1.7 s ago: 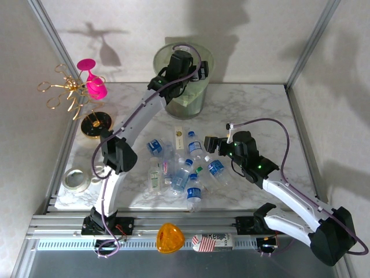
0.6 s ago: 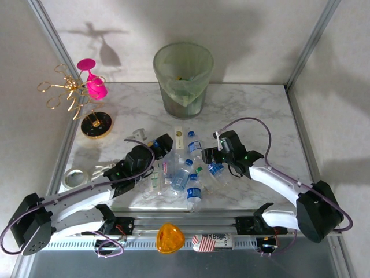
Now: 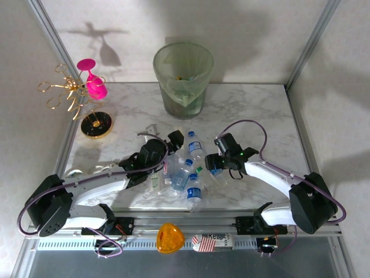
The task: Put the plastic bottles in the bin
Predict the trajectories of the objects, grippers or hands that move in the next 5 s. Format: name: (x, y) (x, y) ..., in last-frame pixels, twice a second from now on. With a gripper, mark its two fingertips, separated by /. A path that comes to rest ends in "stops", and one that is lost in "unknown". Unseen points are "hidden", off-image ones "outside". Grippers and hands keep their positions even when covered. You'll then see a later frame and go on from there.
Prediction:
white-capped blue-label bottle: (217, 170) (219, 172) (222, 172) (224, 172) (218, 154) (208, 124) (200, 81) (195, 47) (188, 58) (183, 88) (183, 88)
robot's left gripper: (163, 140)/(179, 132) (164, 140)/(180, 133) (165, 141)/(180, 134) (163, 143)/(179, 136) (161, 143)/(176, 135) (151, 143)/(165, 135) (144, 147)/(158, 139) (141, 148)/(155, 140) (137, 150)/(150, 142) (135, 151)/(149, 142) (134, 154)/(149, 145)
robot's right gripper: (209, 163)/(225, 160) (212, 166)/(229, 165) (215, 168)/(233, 167) (218, 173)/(233, 172) (216, 161)/(228, 160) (198, 125)/(209, 124) (189, 76)/(200, 75) (186, 41)/(197, 42) (178, 55)/(189, 55) (175, 52)/(193, 50) (185, 69)/(204, 64)

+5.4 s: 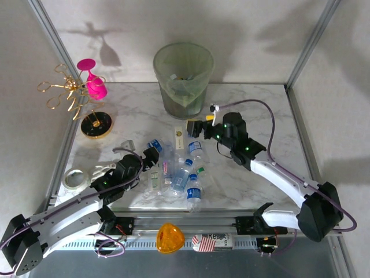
clear bottle with green-white label: (155, 176) (155, 176) (154, 176) (153, 176) (151, 171) (148, 151) (168, 99) (186, 63) (190, 59) (189, 67) (188, 72)
white-capped blue-label bottle: (154, 146) (154, 146) (154, 146) (153, 145) (151, 141) (151, 136) hidden (150, 139) stops
robot's left gripper: (137, 156)/(153, 149) (144, 170)/(160, 165) (145, 180)/(161, 176) (144, 180)/(158, 177) (146, 176)/(157, 173) (146, 158)/(154, 154) (162, 105)/(172, 102) (185, 69)/(196, 67) (187, 64)/(198, 62) (182, 65)/(203, 62) (170, 79)/(192, 78)
robot's right gripper: (189, 121)/(206, 118) (197, 135)/(215, 134) (197, 134)/(215, 134) (197, 134)/(215, 134) (197, 135)/(215, 134) (197, 135)/(215, 134) (198, 136)/(215, 136) (201, 135)/(219, 135) (204, 142)/(222, 142) (205, 146)/(223, 146) (197, 149)/(215, 147)

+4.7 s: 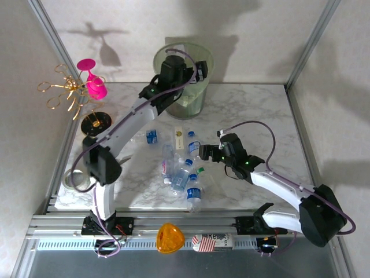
blue-capped blue-label bottle: (195, 148) (195, 148) (195, 148) (196, 148) (197, 147) (198, 142) (202, 122) (200, 92) (187, 63) (182, 57) (190, 78)
robot's left gripper: (181, 66)/(203, 64) (156, 101)/(176, 99) (144, 149)/(159, 141) (144, 152)/(157, 142) (145, 152)/(157, 142) (145, 152)/(157, 142) (143, 150)/(156, 140) (137, 151)/(149, 141) (126, 156)/(136, 146) (122, 159)/(133, 148) (122, 159)/(133, 149)
robot's right gripper: (202, 149)/(220, 148) (196, 150)/(212, 148) (191, 150)/(206, 148) (191, 153)/(204, 152) (192, 153)/(204, 152) (193, 147)/(203, 146) (198, 130)/(209, 128) (195, 99)/(208, 97) (183, 68)/(195, 66) (177, 65)/(191, 62) (175, 63)/(195, 58)

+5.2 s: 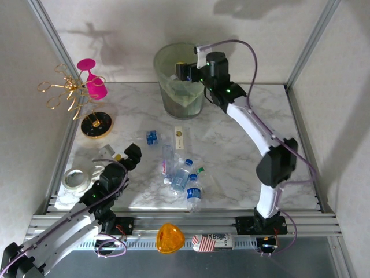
white-capped blue-label bottle: (150, 137) (150, 137) (150, 137) (151, 137) (151, 137) (151, 137) (151, 136) (147, 129) (142, 102) (164, 73) (196, 57)
robot's left gripper: (119, 154)/(133, 144) (130, 127)/(148, 120) (133, 118)/(151, 113) (138, 127)/(155, 122) (139, 135)/(157, 130) (139, 140)/(158, 136) (142, 142)/(156, 139) (139, 137)/(150, 134) (136, 113)/(147, 109) (165, 79)/(175, 76) (192, 65)/(203, 63)
robot's right gripper: (180, 64)/(201, 59) (195, 101)/(215, 97) (202, 134)/(220, 132) (206, 130)/(224, 129) (207, 132)/(226, 130) (208, 133)/(227, 131) (208, 133)/(228, 131) (208, 132)/(227, 131) (206, 133)/(224, 132) (205, 133)/(223, 132) (208, 135)/(226, 134)

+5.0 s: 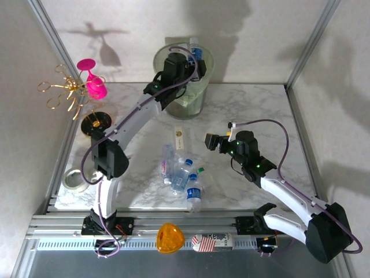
white-capped blue-label bottle: (196, 57) (197, 67) (197, 70) (197, 73) (197, 73) (197, 74) (197, 74) (197, 74) (197, 74) hidden hidden
clear bottle with green neck band: (206, 178) (206, 178) (206, 178) (206, 178) (206, 178) (206, 178) (206, 178) (209, 177) (207, 147) (201, 115) (192, 82)
robot's left gripper: (192, 65)/(203, 63) (186, 66)/(206, 64) (182, 65)/(203, 62) (176, 60)/(199, 58) (161, 83)/(182, 82) (154, 132)/(171, 128) (153, 135)/(168, 128) (151, 134)/(166, 127) (146, 138)/(161, 130) (141, 142)/(157, 134) (136, 152)/(152, 145)
robot's right gripper: (208, 135)/(226, 134) (208, 136)/(227, 135) (208, 138)/(226, 136) (207, 139)/(225, 137) (204, 148)/(221, 146) (201, 172)/(216, 170) (201, 185)/(215, 184) (205, 184)/(216, 184) (203, 166)/(214, 164) (198, 99)/(210, 97) (185, 54)/(198, 52)

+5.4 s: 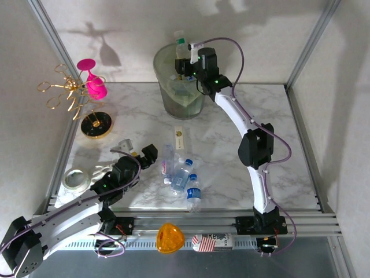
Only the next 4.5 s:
clear bottle with green neck band: (184, 55) (179, 62) (175, 70) (172, 74) stops
clear bottle with pink label: (168, 164) (168, 164) (168, 164) (168, 164) (168, 164) (169, 163) (169, 163) (167, 162) (164, 161) (162, 158)
robot's left gripper: (136, 152)/(152, 145) (137, 153)/(153, 147) (143, 153)/(159, 147) (153, 151)/(171, 146) (160, 162)/(177, 160) (164, 163)/(178, 163) (162, 162)/(176, 161) (160, 162)/(173, 161) (158, 164)/(169, 164) (153, 150)/(163, 148)
robot's right gripper: (178, 61)/(190, 59) (175, 56)/(195, 53) (195, 77)/(216, 73) (208, 130)/(225, 128) (210, 140)/(226, 142) stops

